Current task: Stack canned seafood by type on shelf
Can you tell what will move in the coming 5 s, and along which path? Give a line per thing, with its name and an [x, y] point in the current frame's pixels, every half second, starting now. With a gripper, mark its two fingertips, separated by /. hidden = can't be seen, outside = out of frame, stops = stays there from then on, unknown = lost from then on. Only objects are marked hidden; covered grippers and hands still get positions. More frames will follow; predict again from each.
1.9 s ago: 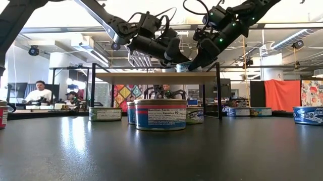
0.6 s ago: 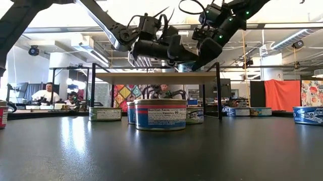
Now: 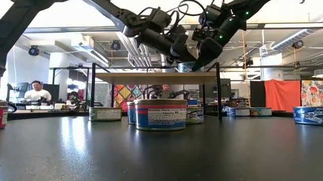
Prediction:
left gripper: [197, 61]/[189, 65] [199, 60]/[189, 63] [197, 64]/[183, 67] [201, 64]/[182, 68] [201, 52]/[186, 54] [200, 35]/[192, 34] outside outside outside outside [119, 26]/[112, 39]
right gripper: [192, 71]/[201, 67] [194, 71]/[202, 68] [201, 72]/[207, 70] [201, 62]/[200, 54] [204, 49]/[203, 41] [221, 42]/[223, 29] [244, 48]/[246, 28] outside outside outside outside

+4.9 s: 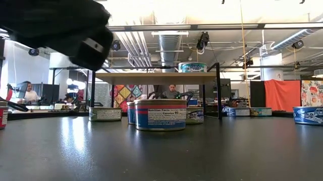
teal skipjack tuna can: hidden hidden hidden [292, 130] [275, 129] [194, 131] [162, 130] [164, 128] [165, 126] stops
left gripper: [110, 16]/[103, 33] [155, 68]/[146, 63] [164, 68]/[152, 64] [163, 80]/[154, 76] [165, 96]/[153, 96] [76, 131]/[113, 130] [60, 148]/[99, 138] [75, 150]/[107, 139] [91, 152]/[115, 140] [100, 154]/[120, 141] [102, 154]/[120, 141]
right gripper: outside outside outside [322, 143]/[292, 121] [322, 143]/[313, 121] [286, 130]/[230, 112] [257, 106]/[213, 107] [220, 127]/[206, 118] [184, 147]/[199, 129] [160, 159]/[193, 135] [156, 160]/[192, 136]

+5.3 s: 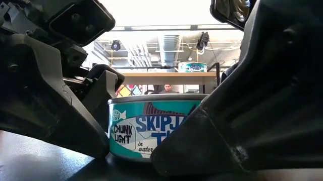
teal skipjack tuna can: [169, 128] [169, 127] [157, 115] [151, 102] [178, 57] [198, 28] [196, 36] [195, 48] [194, 57] stops
left gripper: [104, 154]/[120, 141] [105, 154]/[121, 141] [107, 125]/[119, 119] [108, 57]/[100, 55] [130, 38]/[118, 36] [150, 38]/[136, 37] [159, 41]/[144, 43] [169, 39]/[158, 43] [180, 39]/[171, 44] [189, 41]/[180, 45] [198, 43]/[188, 46]
right gripper: [154, 162]/[192, 138] [152, 159]/[190, 137] [131, 136]/[167, 118] [128, 119]/[157, 101] [167, 68]/[190, 58] [196, 33]/[212, 30] [196, 39]/[208, 38] [194, 51]/[207, 51] [193, 60]/[206, 61] stops

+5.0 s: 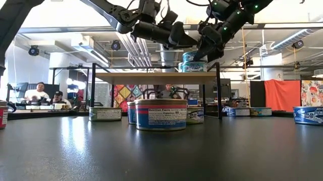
left gripper: [198, 43]/[188, 46] [200, 48]/[190, 51] [199, 50]/[189, 53] [192, 52]/[185, 54] [194, 45]/[185, 45] [197, 40]/[184, 45] [199, 36]/[182, 46] [191, 26]/[171, 38] [176, 46]/[162, 51] [169, 69]/[160, 69] [175, 71]/[165, 71]
right gripper: [194, 60]/[207, 61] [193, 60]/[207, 62] [193, 61]/[206, 62] [193, 61]/[206, 63] [194, 63]/[205, 67] [197, 61]/[206, 66] [200, 58]/[206, 64] [206, 60]/[212, 63] [209, 64]/[215, 63] [210, 57]/[218, 56] [212, 53]/[219, 54]

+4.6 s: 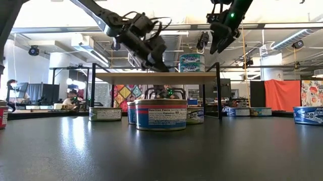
blue solid white tuna can: [310, 116] [310, 116] [310, 116] [310, 116] [310, 116] [310, 116] [310, 116] [310, 116] [310, 116] [304, 118] [297, 122]
left gripper: [170, 72]/[160, 72] [177, 71]/[167, 71] [183, 70]/[172, 69] [181, 61]/[167, 62] [176, 34]/[147, 42] outside outside [118, 51]/[103, 54] [113, 55]/[100, 59] [109, 85]/[110, 90] [141, 132]/[141, 127]
right gripper: [211, 54]/[219, 53] [212, 53]/[220, 55] [211, 54]/[218, 58] [205, 62]/[213, 64] [214, 49]/[222, 53] [228, 32]/[234, 46] [270, 72]/[273, 73] [282, 81]/[286, 76] [298, 94]/[295, 92] [313, 108]/[303, 111] outside

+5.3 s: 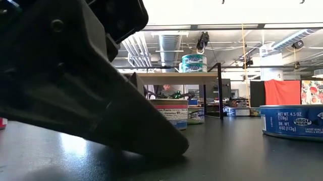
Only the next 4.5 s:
blue can with red stripe: [163, 115] [163, 115] hidden hidden hidden hidden [172, 115] stops
left gripper: [185, 149]/[159, 130] [188, 148]/[160, 130] [203, 137]/[169, 131] [218, 132]/[184, 131] [234, 128]/[199, 132] [256, 128]/[219, 133] [307, 147]/[257, 135] [322, 153]/[265, 138] [322, 150]/[268, 138] [322, 146]/[272, 138]
right gripper: outside outside outside outside outside outside [322, 136]/[285, 118] [315, 138]/[283, 123] [313, 138]/[281, 124] [310, 138]/[280, 126]

